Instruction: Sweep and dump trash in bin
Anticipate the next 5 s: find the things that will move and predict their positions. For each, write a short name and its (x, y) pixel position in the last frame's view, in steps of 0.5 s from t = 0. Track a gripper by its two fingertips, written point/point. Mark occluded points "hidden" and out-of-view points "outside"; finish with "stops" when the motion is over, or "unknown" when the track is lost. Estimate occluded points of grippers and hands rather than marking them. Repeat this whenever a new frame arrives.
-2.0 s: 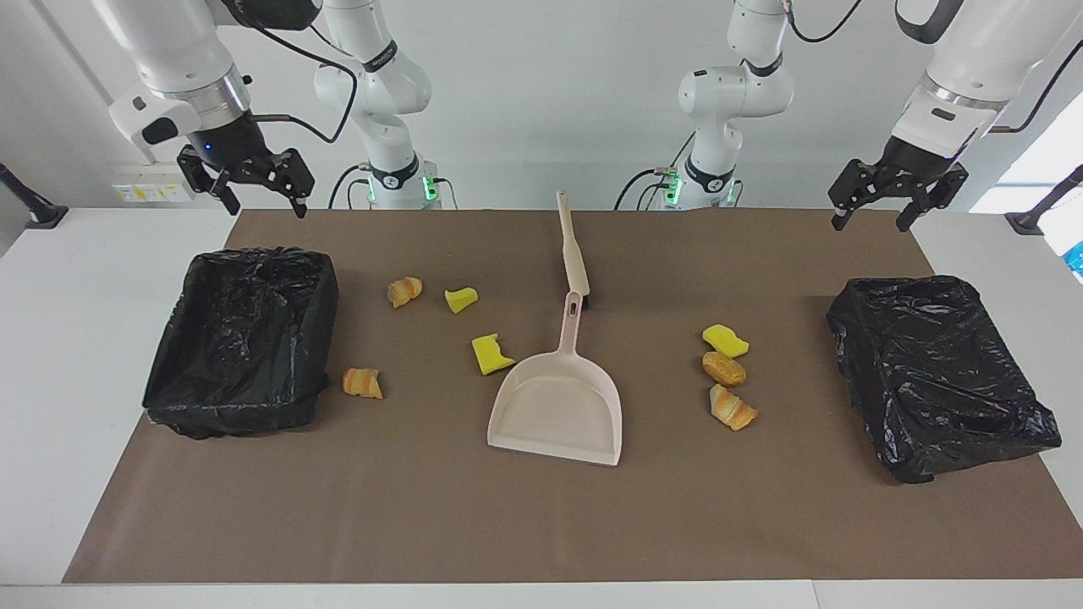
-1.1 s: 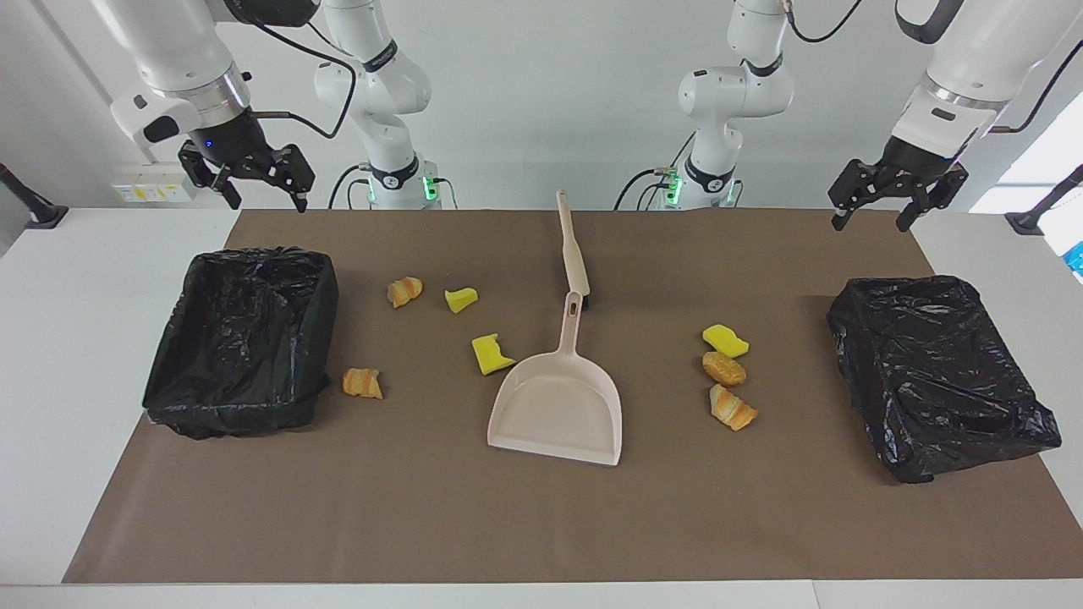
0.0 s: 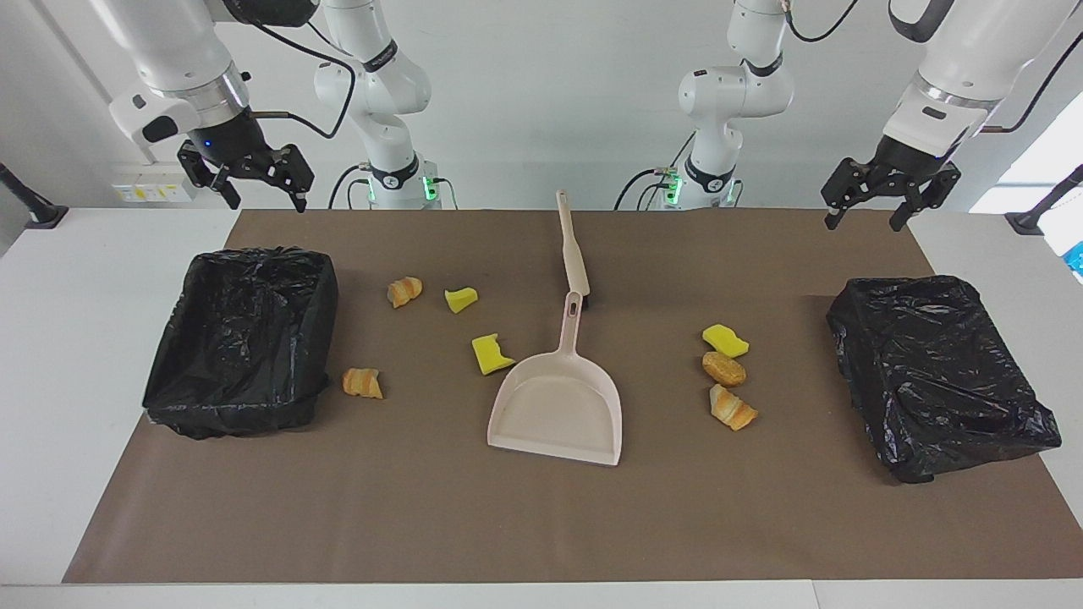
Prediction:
beige hand brush: (574, 254) (574, 254) (574, 254) (574, 254) (574, 254) (573, 254) (572, 254) (657, 274) (764, 308) (802, 331) (806, 337)
robot's left gripper: (834, 225)/(894, 226) (734, 216)/(790, 221) (631, 208)/(680, 211) (562, 221)/(604, 222) (542, 226)/(582, 226) (547, 223)/(571, 222) (570, 224)/(581, 224) (637, 231)/(650, 231) (745, 255)/(758, 255) (788, 280)/(802, 280) (784, 283)/(798, 283)
robot's right gripper: (239, 205)/(301, 208) (239, 205)/(301, 208) (239, 205)/(301, 208) (239, 205)/(301, 208) (239, 205)/(301, 208) (239, 205)/(301, 208) (239, 205)/(301, 208) (254, 203)/(315, 205) (343, 248)/(400, 249) (472, 295)/(524, 300) (534, 323)/(582, 331)

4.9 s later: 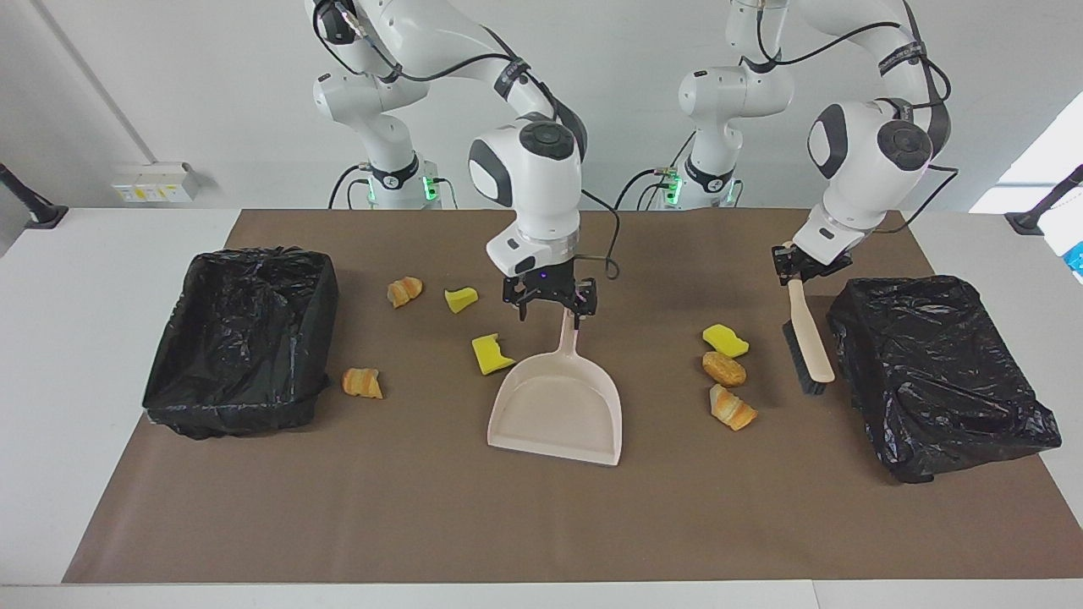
beige hand brush: (806, 337) (806, 337) (806, 337) (808, 337) (812, 341) (797, 345) (780, 347) (730, 347) (661, 335) (613, 316) (645, 319)
beige dustpan: (557, 398) (557, 398) (557, 398) (563, 396) (557, 376) (547, 357) (539, 353) (540, 348) (548, 345) stops
yellow sponge piece with green backing: (724, 340) (724, 340) (724, 340) (724, 340) (724, 340) (724, 340) (724, 340) (692, 334) (659, 331) (631, 318) (610, 324)
oval brown bread roll: (724, 367) (724, 367) (724, 367) (724, 367) (724, 367) (724, 367) (724, 367) (692, 368) (636, 359) (600, 350) (584, 354)
striped croissant piece: (731, 408) (731, 408) (731, 408) (731, 408) (731, 408) (731, 408) (731, 408) (709, 405) (649, 392) (606, 382) (605, 387)
robot's left gripper: (784, 283)/(797, 283) (784, 283)/(798, 283) (784, 283)/(798, 283) (784, 284)/(797, 284) (782, 296)/(794, 294) (766, 299)/(778, 298) (750, 305)/(762, 304) (705, 302)/(717, 301) (648, 299)/(660, 298) (601, 278)/(614, 279) (588, 264)/(600, 266)
robot's right gripper: (527, 319)/(576, 327) (551, 324)/(595, 332) (558, 330)/(582, 334) (561, 331)/(577, 332) (520, 306)/(536, 303) (495, 298)/(506, 289) (464, 319)/(472, 307) (474, 324)/(478, 311) (483, 325)/(488, 311) stops

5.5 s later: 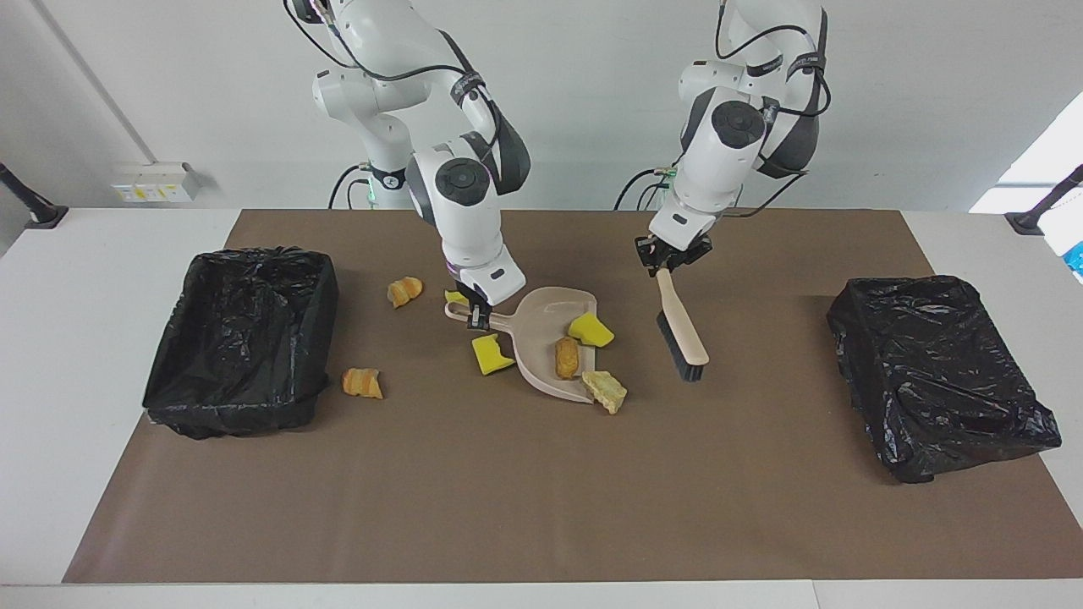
beige hand brush: (679, 321) (664, 321) (593, 308) (598, 309) (657, 360) (661, 376) (640, 373) (613, 344) (583, 317) (592, 309) (608, 304)
yellow sponge piece with green backing: (589, 330) (582, 329) (557, 318) (561, 316) (617, 354) (624, 359) (612, 345) (597, 330) (573, 310) (578, 306) (586, 303)
oval brown bread roll: (567, 357) (568, 358) (567, 357) (564, 354) (566, 352) (567, 352) (565, 350) (553, 340) (528, 317) stops
striped croissant piece: (604, 391) (604, 391) (604, 391) (604, 389) (607, 388) (607, 387) (602, 382) (578, 361) (546, 336) (548, 344) (547, 347)
robot's left gripper: (651, 274)/(664, 274) (629, 279)/(641, 279) (588, 264)/(600, 267) (618, 277)/(630, 279) (651, 319)/(663, 321) (646, 339)/(658, 341) (626, 310)/(637, 314) (605, 272)/(616, 277) (592, 264)/(603, 269) (595, 258)/(606, 263) (614, 251)/(626, 256)

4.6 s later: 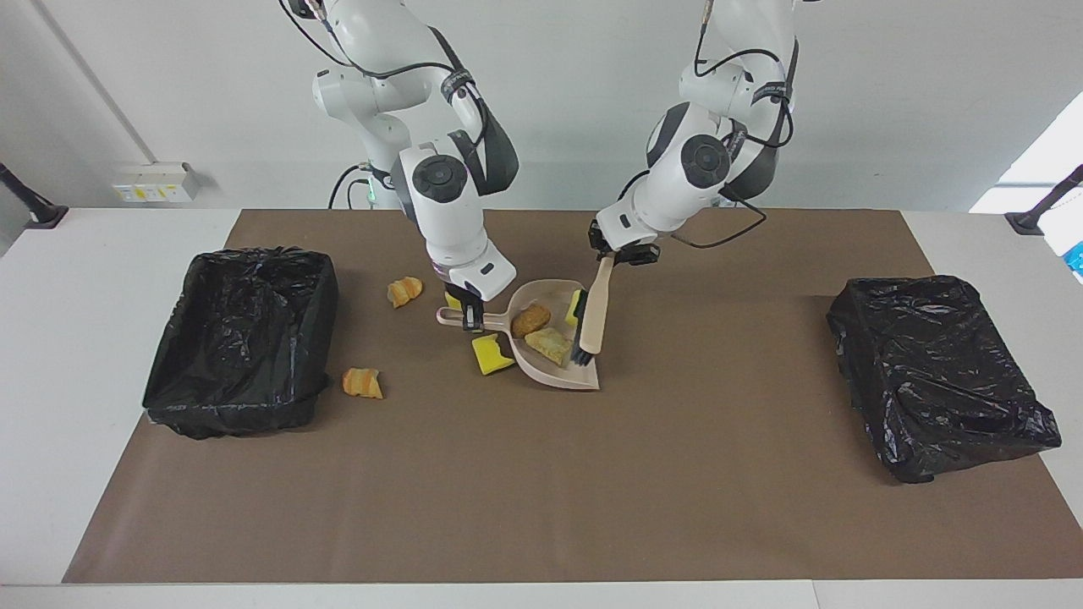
beige hand brush: (594, 308) (610, 303) (586, 303) (568, 302) (564, 294) (568, 279) (580, 266) (600, 255) (626, 256) (692, 281) (706, 288)
yellow sponge piece with green backing: (579, 306) (587, 303) (566, 304) (550, 304) (546, 300) (549, 290) (556, 284) (564, 284) (580, 293) (587, 300) (594, 307)
striped croissant piece: (548, 345) (547, 347) (538, 346) (533, 344) (537, 340) (545, 332) (553, 322) (558, 327) (558, 337) stops
robot's left gripper: (599, 258)/(611, 263) (611, 250)/(623, 255) (583, 255)/(594, 260) (563, 258)/(574, 263) (561, 244)/(571, 249) (574, 229)/(583, 234) (588, 214)/(598, 219) (616, 202)/(626, 208) (635, 203)/(645, 208) (700, 227)/(712, 231) (680, 235)/(692, 238)

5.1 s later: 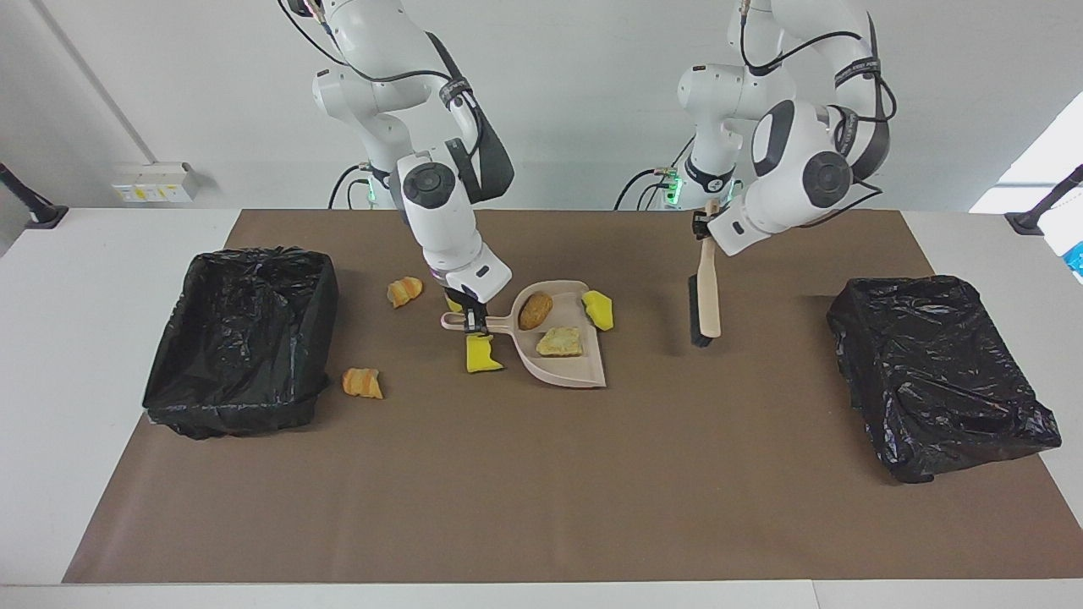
beige hand brush: (704, 288) (664, 279) (614, 268) (622, 271) (644, 277) (653, 279) (614, 276) (586, 269) (575, 270) stops
beige dustpan: (547, 333) (549, 332) (553, 330) (553, 330) (552, 330) (530, 333) (453, 340) (391, 342) (269, 332) (226, 323) (169, 301)
yellow sponge piece with green backing: (597, 310) (595, 307) (589, 303) (578, 302) (574, 303) (558, 304) (490, 309) (432, 310) (313, 305) (278, 300) (253, 301)
oval brown bread roll: (535, 310) (537, 308) (540, 306) (540, 307) (540, 308) (520, 308) (447, 311) (388, 311) (270, 301) (238, 293) (227, 287)
striped croissant piece: (560, 343) (562, 341) (565, 339) (565, 339) (564, 340) (542, 343) (463, 352) (402, 352) (276, 343) (239, 334) (220, 331)
robot's left gripper: (658, 233)/(670, 234) (638, 225)/(650, 227) (612, 220)/(623, 223) (610, 217)/(622, 220) (639, 226)/(651, 229) (645, 228)/(657, 230) (608, 230)/(620, 231) (565, 226)/(577, 226) (560, 232)/(571, 232) (556, 235)/(567, 235) (546, 236)/(580, 236)
robot's right gripper: (488, 334)/(487, 320) (491, 332)/(490, 319) (490, 332)/(490, 319) (490, 332)/(490, 319) (488, 333)/(488, 320) (462, 331)/(463, 317) (377, 333)/(381, 318) (277, 329)/(284, 314) (167, 313)/(177, 298) (82, 279)/(92, 264) (79, 256)/(90, 241)

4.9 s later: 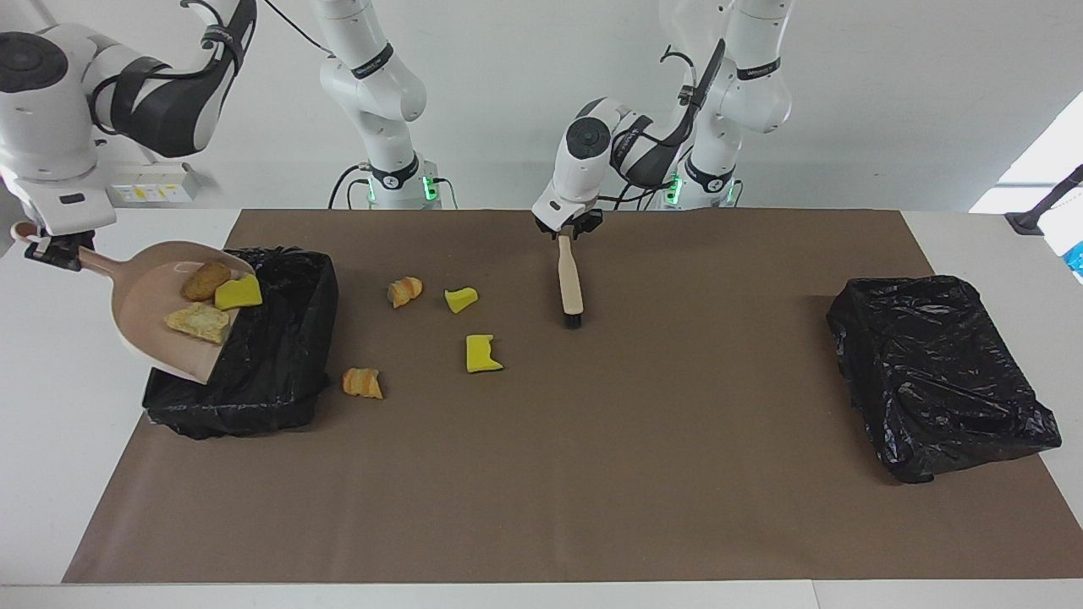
beige dustpan: (171, 306) (164, 290) (148, 269) (183, 284) (299, 360) (455, 426) (498, 430) (569, 438) (581, 443) stops
yellow sponge piece with green backing: (239, 293) (288, 322) (288, 322) (288, 321) hidden (288, 321) stops
oval brown bread roll: (206, 281) (277, 304) (262, 314) (261, 315) hidden (261, 315) stops
striped croissant piece: (200, 321) (270, 356) (272, 357) (272, 357) hidden (272, 357) stops
robot's left gripper: (550, 237)/(575, 236) (560, 253)/(600, 250) (633, 282)/(673, 275) (725, 278)/(768, 273) (790, 260)/(838, 260) (820, 225)/(874, 224) (826, 213)/(882, 212) (825, 215)/(880, 215) stops
robot's right gripper: (78, 262)/(89, 247) (55, 224)/(68, 209) (78, 222)/(92, 208) (166, 255)/(184, 244) (286, 325)/(304, 316) (411, 346)/(429, 340) (501, 351)/(518, 349) (564, 366)/(580, 366) (561, 367)/(596, 366) (544, 303)/(595, 304) (538, 250)/(584, 251)

